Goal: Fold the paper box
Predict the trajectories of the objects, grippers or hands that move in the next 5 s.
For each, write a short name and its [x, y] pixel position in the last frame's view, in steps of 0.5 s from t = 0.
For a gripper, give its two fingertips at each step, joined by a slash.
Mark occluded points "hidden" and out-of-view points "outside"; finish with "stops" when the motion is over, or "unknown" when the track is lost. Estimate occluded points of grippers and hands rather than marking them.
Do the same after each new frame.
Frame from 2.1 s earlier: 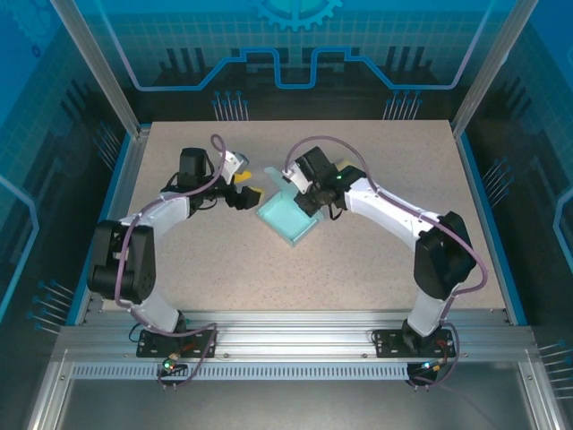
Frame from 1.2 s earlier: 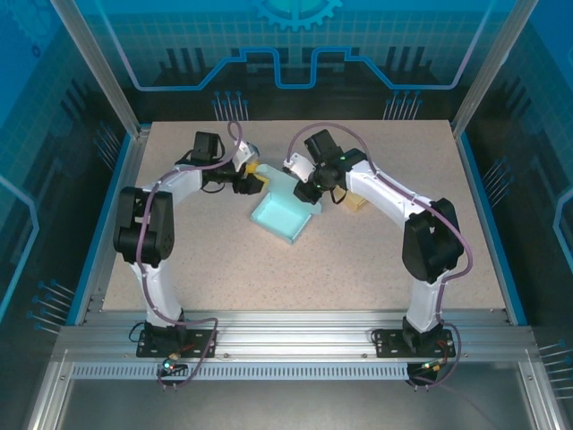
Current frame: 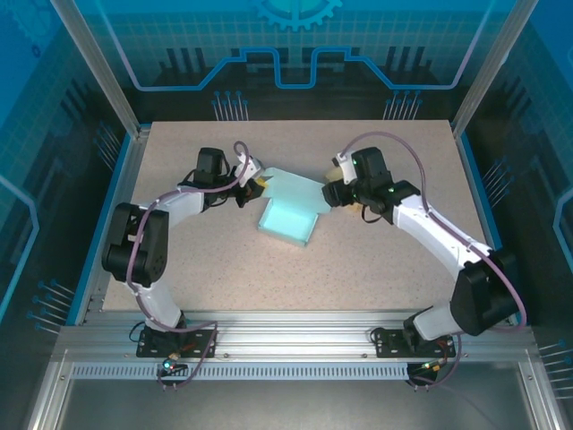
light teal paper box: [292, 204] [297, 200] [301, 198] [302, 197] [299, 196] [294, 192] [291, 187] [287, 187] [283, 195] [282, 200] [282, 200]
robot's left gripper: [267, 186]/[267, 187] [268, 191]/[268, 191] [270, 186]/[270, 186] [271, 186]/[271, 186] [270, 185]/[270, 185] [268, 181]/[268, 182] [265, 176]/[265, 176] [265, 183]/[265, 183] [265, 189]/[266, 189] [262, 197]/[262, 197] [264, 196]/[264, 196]
robot's right gripper: [328, 190]/[347, 182] [337, 209]/[355, 202] [332, 184]/[349, 177] [328, 180]/[342, 174] [327, 181]/[331, 180] [319, 182]/[319, 182] [311, 168]/[311, 168] [308, 174]/[308, 174] [310, 182]/[310, 182] [307, 193]/[307, 193] [306, 187]/[307, 187]

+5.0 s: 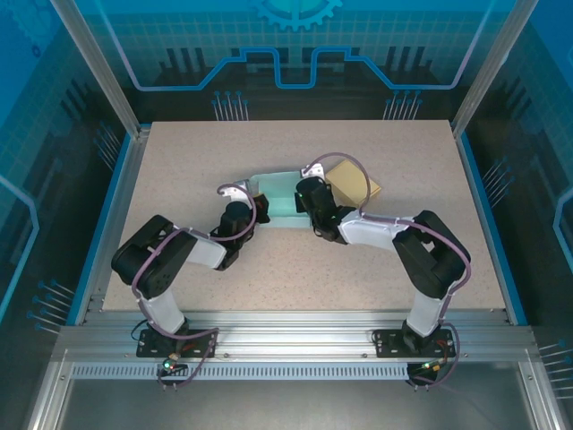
light teal paper box: [282, 200] [281, 205] [278, 215] [276, 220] [276, 226] [278, 230] [280, 232] stops
robot's left gripper: [264, 196]/[264, 196] [266, 197]/[266, 197] [263, 214]/[273, 213] [252, 215]/[278, 215] [227, 217]/[255, 216] [245, 185]/[265, 187] [278, 208]/[289, 208] [280, 221]/[290, 221] [283, 225]/[293, 225] [277, 203]/[292, 205] [245, 215]/[258, 214]
robot's right gripper: [306, 187]/[307, 187] [308, 187]/[308, 187] [307, 200]/[307, 200] [302, 206]/[303, 205] [299, 210]/[300, 210] [297, 227]/[303, 225] [289, 233]/[313, 222] [288, 236]/[319, 220] [317, 215]/[351, 209] [316, 218]/[348, 215] [309, 224]/[338, 226]

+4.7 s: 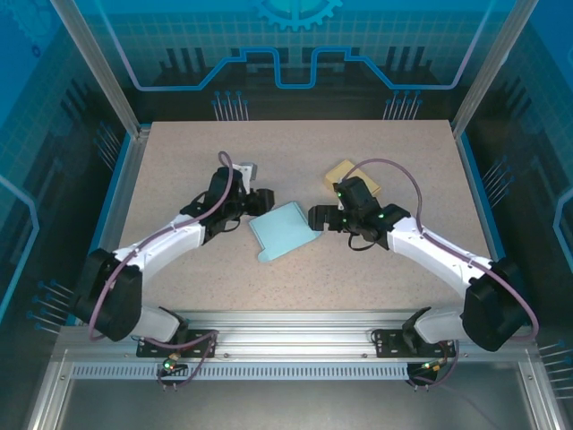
light teal paper box: [284, 231] [282, 230] [276, 224] [276, 221] [282, 221] [288, 221] [294, 220] [297, 221] [297, 221] [296, 226] [295, 233]
robot's left gripper: [256, 195]/[271, 196] [246, 219]/[255, 218] [243, 218]/[250, 215] [245, 217]/[251, 214] [241, 213]/[255, 209] [275, 225]/[291, 255] [283, 222]/[297, 249] [283, 226]/[290, 239] [281, 218]/[287, 231] [284, 229]/[287, 241] [284, 218]/[288, 237]
robot's right gripper: [315, 217]/[345, 217] [305, 225]/[333, 229] [294, 223]/[315, 231] [288, 216]/[298, 223] [295, 213]/[303, 220] [308, 215]/[317, 222] [309, 215]/[318, 223] [312, 214]/[322, 223] [328, 194]/[352, 204] [337, 212]/[360, 213] [325, 219]/[344, 214]

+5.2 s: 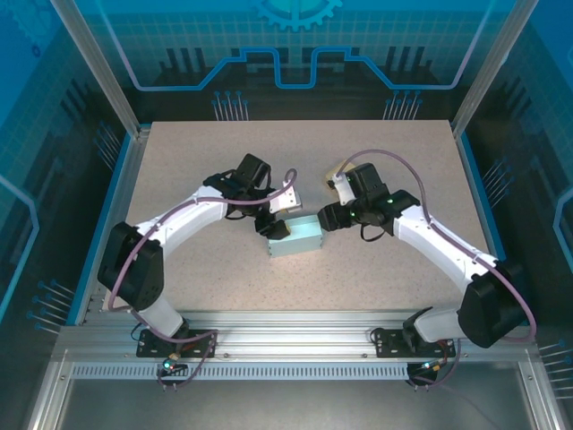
robot's left gripper: [285, 212]/[289, 232] [257, 205]/[272, 219] [250, 224]/[265, 232] [258, 229]/[265, 232] [265, 230]/[266, 230] [271, 228]/[271, 228] [270, 227]/[270, 227] [269, 229]/[269, 229] [266, 233]/[277, 235] [256, 235]/[280, 238] [251, 233]/[276, 230]
robot's right gripper: [322, 218]/[340, 211] [321, 217]/[336, 209] [321, 221]/[335, 213] [322, 220]/[329, 216] [322, 219]/[323, 219] [322, 217]/[322, 217] [323, 225]/[324, 224] [322, 229]/[322, 229] [322, 235]/[323, 235] stops

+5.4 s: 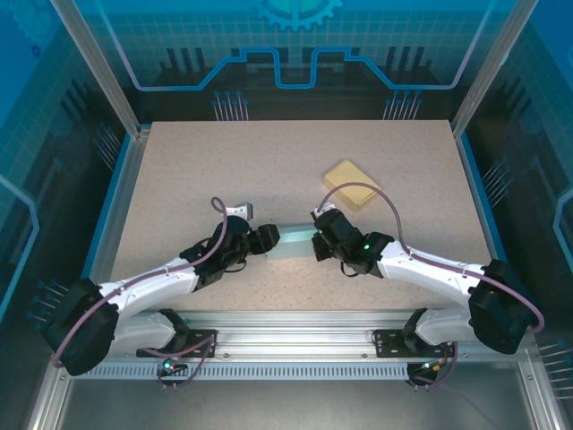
light teal paper box: [292, 241] [294, 240] [295, 240] [293, 239] [292, 238] [292, 239] [292, 239] [296, 236] [294, 233] [289, 228] [287, 228]
robot's left gripper: [258, 233]/[275, 230] [262, 235]/[277, 232] [264, 235]/[278, 231] [264, 236]/[276, 233] [261, 236]/[268, 234] [253, 214]/[272, 224] [282, 226]/[291, 251] [287, 221]/[292, 237] [290, 228]/[291, 229] [278, 219]/[278, 219] [283, 197]/[283, 197]
robot's right gripper: [320, 235]/[321, 235] [316, 240]/[335, 233] [319, 226]/[338, 225] [318, 231]/[326, 231] [316, 229]/[322, 229] [316, 228]/[323, 229] [317, 229]/[324, 229] [318, 230]/[325, 230] [323, 234]/[331, 234] [334, 219]/[364, 220] [362, 218]/[396, 222]

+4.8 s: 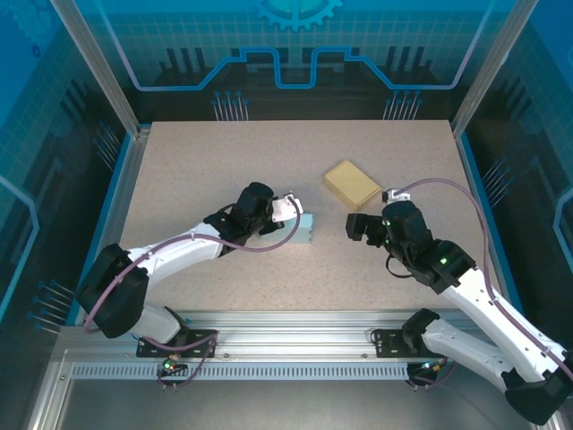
light teal paper box: [287, 228] [287, 228] [287, 228] [287, 228] [286, 219] [286, 211] [288, 198] [290, 184] [290, 190] stops
robot's left gripper: [279, 204]/[279, 204] [283, 195]/[283, 197] [274, 173]/[285, 206] [280, 204]/[284, 234] [281, 213]/[284, 233] [280, 207]/[282, 219] [282, 182]/[285, 193] [285, 183]/[286, 194] [284, 182]/[286, 209] [271, 183]/[285, 209] [215, 179]/[249, 192]
robot's right gripper: [354, 217]/[388, 220] [367, 219]/[402, 225] [365, 221]/[400, 228] [366, 221]/[400, 228] [367, 221]/[401, 230] [369, 222]/[403, 232] [363, 224]/[396, 232] [346, 220]/[378, 226] [333, 213]/[363, 219] [324, 214]/[354, 219] [316, 204]/[343, 209]

